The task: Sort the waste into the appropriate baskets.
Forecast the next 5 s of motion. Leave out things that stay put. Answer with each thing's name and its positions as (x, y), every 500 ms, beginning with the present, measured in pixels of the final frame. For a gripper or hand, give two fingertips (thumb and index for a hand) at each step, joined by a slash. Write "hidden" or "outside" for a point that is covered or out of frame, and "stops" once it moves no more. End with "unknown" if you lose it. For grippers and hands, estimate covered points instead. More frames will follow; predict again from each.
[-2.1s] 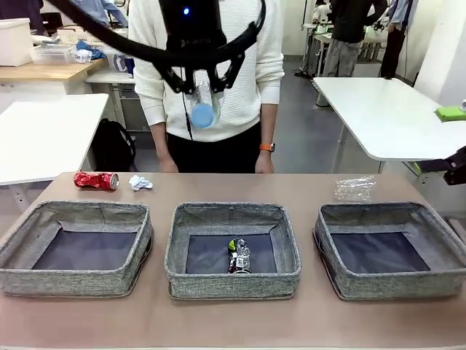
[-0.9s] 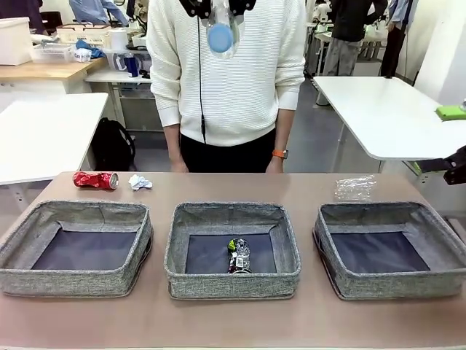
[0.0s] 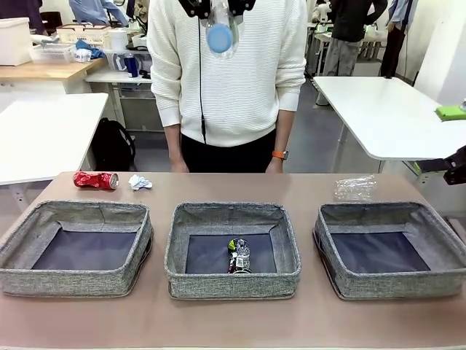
clear plastic bottle with blue cap: (221, 28) (221, 28) (221, 28) (221, 28) (200, 30) (153, 56) (113, 112) (73, 168) (58, 192) (103, 240) (89, 251)
hand on the left: (188, 179)/(181, 188) (172, 169)/(154, 179) (156, 159)/(128, 170) (147, 156)/(109, 167) (147, 160)/(106, 172) (147, 159)/(106, 172) (146, 161)/(106, 173) (145, 162)/(106, 174) (144, 164)/(106, 176) (146, 166)/(107, 179) (156, 159)/(130, 171)
robot's left gripper: (235, 41)/(221, 43) (235, 42)/(221, 43) (235, 42)/(221, 43) (235, 42)/(221, 43) (234, 43)/(220, 44) (131, 77)/(119, 77) (65, 171)/(54, 173) (59, 188)/(49, 190) (78, 186)/(39, 194) (77, 185)/(40, 192) (84, 179)/(46, 192)

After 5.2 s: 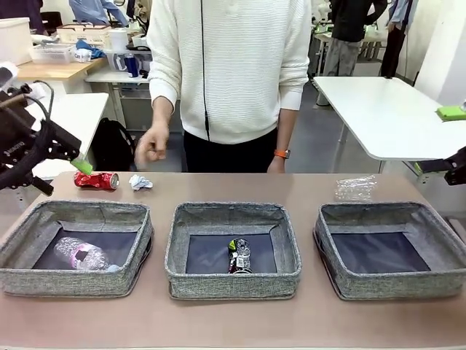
hand on the left: (160, 156)/(140, 168) (181, 179)/(173, 187) (175, 179)/(168, 187) (177, 177)/(172, 185) (183, 171)/(182, 178) (188, 166)/(192, 171) (181, 155)/(171, 164) (172, 144)/(147, 159) stops
hand on the right: (268, 179)/(275, 188) (251, 178)/(258, 187) (250, 177)/(256, 187) (254, 178)/(260, 188) (260, 179)/(266, 189) (266, 180)/(273, 189) stops
robot's left gripper: (86, 168)/(53, 189) (50, 81)/(59, 135) (38, 77)/(55, 133) (35, 72)/(53, 129) (35, 72)/(53, 129) (35, 72)/(52, 129) (34, 72)/(52, 129) (34, 72)/(52, 129) (82, 111)/(79, 148) (117, 142)/(90, 146) (108, 140)/(75, 137)

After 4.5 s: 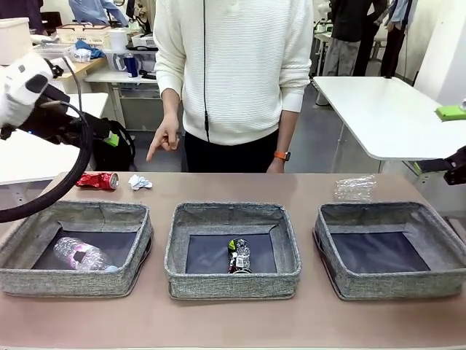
crumpled white paper: (140, 183) (140, 183) (140, 183) (140, 183) (140, 183) (140, 183) (140, 183) (140, 183) (141, 182) (139, 176) (129, 138)
crushed red can: (96, 181) (96, 181) (96, 181) (96, 181) (96, 181) (96, 181) (96, 179) (103, 175) stops
hand on the left: (173, 145)/(148, 161) (173, 146)/(148, 162) (173, 146)/(147, 162) (173, 147)/(149, 163) (175, 147)/(151, 162) (177, 147)/(153, 163) (178, 147)/(155, 163) (178, 147)/(155, 163) (178, 148)/(155, 163) (178, 149)/(154, 164) (184, 152)/(191, 157)
robot's left gripper: (117, 142)/(90, 146) (108, 140)/(75, 137) (107, 155)/(77, 149) (129, 162)/(103, 159) (140, 174)/(116, 174) (148, 177)/(125, 177) (149, 181)/(126, 180) (142, 184)/(135, 183) (141, 185)/(137, 185) (139, 182)/(137, 182) (128, 142)/(126, 142)

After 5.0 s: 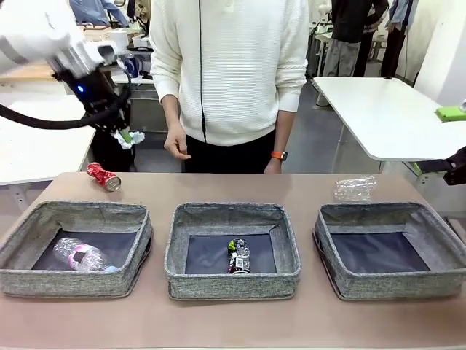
crumpled white paper: (129, 138) (122, 152) (134, 139) (187, 93) (233, 66) (243, 51) stops
hand on the left: (184, 152)/(191, 157) (178, 172)/(174, 180) (175, 178)/(168, 187) (174, 179)/(167, 187) (180, 179)/(173, 187) (191, 178)/(184, 187) stops
hand on the right: (264, 180)/(271, 190) (254, 178)/(261, 187) (251, 177)/(257, 186) (252, 177)/(259, 187) (260, 179)/(267, 188) (269, 180)/(276, 190) (272, 181)/(277, 190) (272, 180)/(278, 189) (277, 169)/(282, 179) (308, 157)/(317, 173) (319, 165)/(349, 181)
robot's left gripper: (128, 142)/(126, 142) (124, 158)/(121, 160) (128, 152)/(125, 153) (188, 94)/(184, 95) (230, 71)/(225, 73) (239, 57)/(234, 58) stops

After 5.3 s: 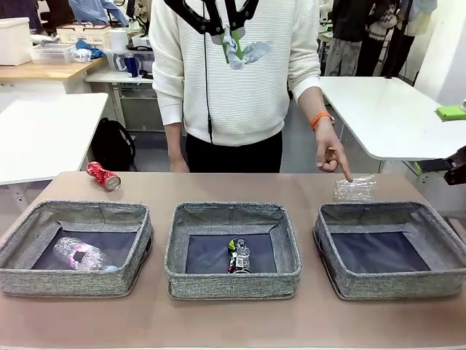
crumpled white paper: (245, 52) (291, 135) (339, 169) (387, 192) (406, 197) (389, 242) (375, 257) stops
hand on the left: (189, 178)/(182, 187) (189, 179)/(182, 187) (190, 178)/(183, 187) (191, 178)/(184, 187) (192, 178)/(185, 187) (192, 178)/(184, 187) (191, 178)/(184, 187) (186, 178)/(178, 187) (179, 178)/(171, 186) (171, 177)/(163, 186) (171, 177)/(164, 186)
hand on the right: (320, 165)/(351, 181) (321, 164)/(352, 180) (321, 163)/(352, 179) (321, 163)/(352, 179) (322, 163)/(353, 178) (321, 162)/(351, 177) (319, 161)/(347, 175) (287, 157)/(301, 169) (261, 161)/(266, 171) (257, 175)/(263, 185) (257, 176)/(263, 185)
robot's left gripper: (240, 57)/(235, 59) (277, 117)/(272, 118) (370, 220)/(365, 221) (392, 195)/(389, 195) (409, 198)/(391, 201) (417, 195)/(385, 200) (422, 187)/(377, 196) (401, 158)/(349, 172) (280, 99)/(233, 131) (129, 73)/(110, 126) outside
robot's right gripper: (418, 166)/(436, 116) (463, 177)/outside outside outside outside outside outside outside outside (399, 149)/(422, 93) (400, 123)/(415, 70)

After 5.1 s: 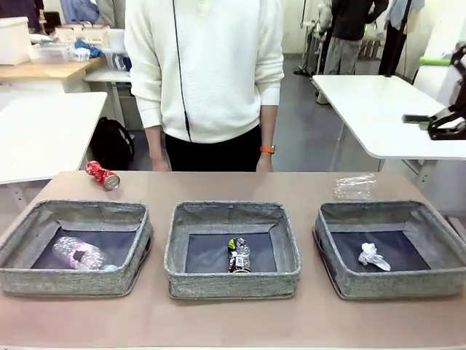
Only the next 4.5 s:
hand on the left: (171, 177)/(164, 186) (187, 179)/(180, 187) stops
hand on the right: (257, 176)/(264, 185) (268, 177)/(275, 187) (278, 168)/(285, 177) (289, 158)/(296, 168) (301, 149)/(316, 161) (309, 145)/(337, 160) stops
robot's right gripper: (402, 118)/(417, 66) (397, 119)/(411, 66) (399, 118)/(413, 66) (399, 118)/(413, 66) (399, 118)/(413, 66) (399, 118)/(413, 66) (387, 122)/(385, 80) (390, 122)/(369, 96) (393, 146)/(363, 139) (404, 145)/(377, 154)

